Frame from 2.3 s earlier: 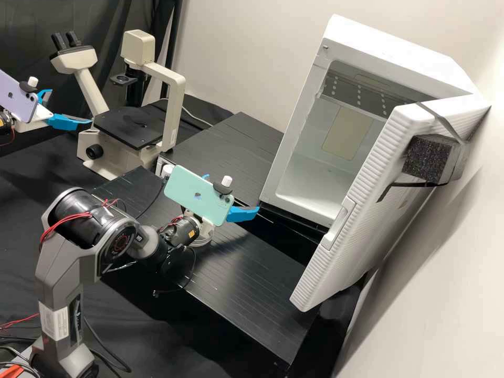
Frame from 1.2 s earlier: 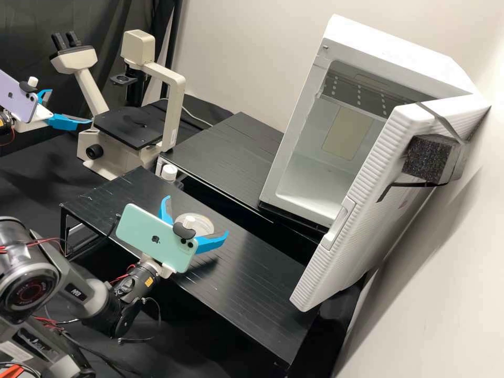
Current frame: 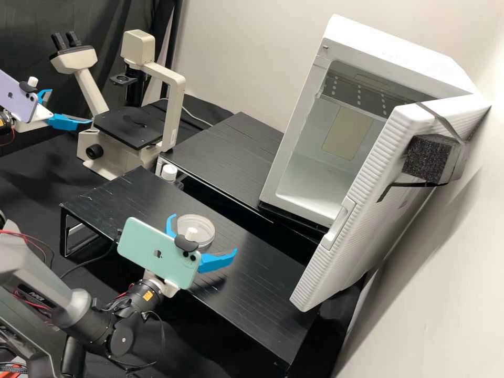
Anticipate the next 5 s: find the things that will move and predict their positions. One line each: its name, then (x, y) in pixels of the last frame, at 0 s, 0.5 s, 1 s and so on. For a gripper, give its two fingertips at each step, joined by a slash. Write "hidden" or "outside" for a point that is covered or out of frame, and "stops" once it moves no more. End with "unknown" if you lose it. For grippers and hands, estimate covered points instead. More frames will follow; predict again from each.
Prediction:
robot's right gripper: (236, 255)/(179, 220) (211, 243)/(151, 216) (212, 245)/(156, 215) (218, 248)/(165, 217) (221, 247)/(167, 218) (226, 251)/(169, 224) (227, 249)/(171, 222) (224, 246)/(168, 218) (215, 239)/(178, 221) stops

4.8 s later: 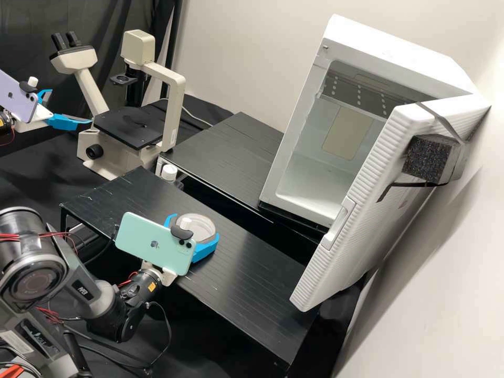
clear petri dish: (194, 231) (213, 233) (232, 235) (264, 221) (297, 207) (313, 201) (319, 201) (294, 261) (249, 360) (246, 368) (246, 368)
robot's right gripper: (216, 239)/(178, 220) (217, 243)/(179, 224) (251, 251)/(217, 221) (302, 242)/(271, 208) (322, 213)/(292, 185) (333, 214)/(304, 188) (337, 211)/(308, 185) (342, 221)/(298, 182) (340, 224)/(297, 186) (338, 228)/(295, 187) (326, 232)/(279, 184)

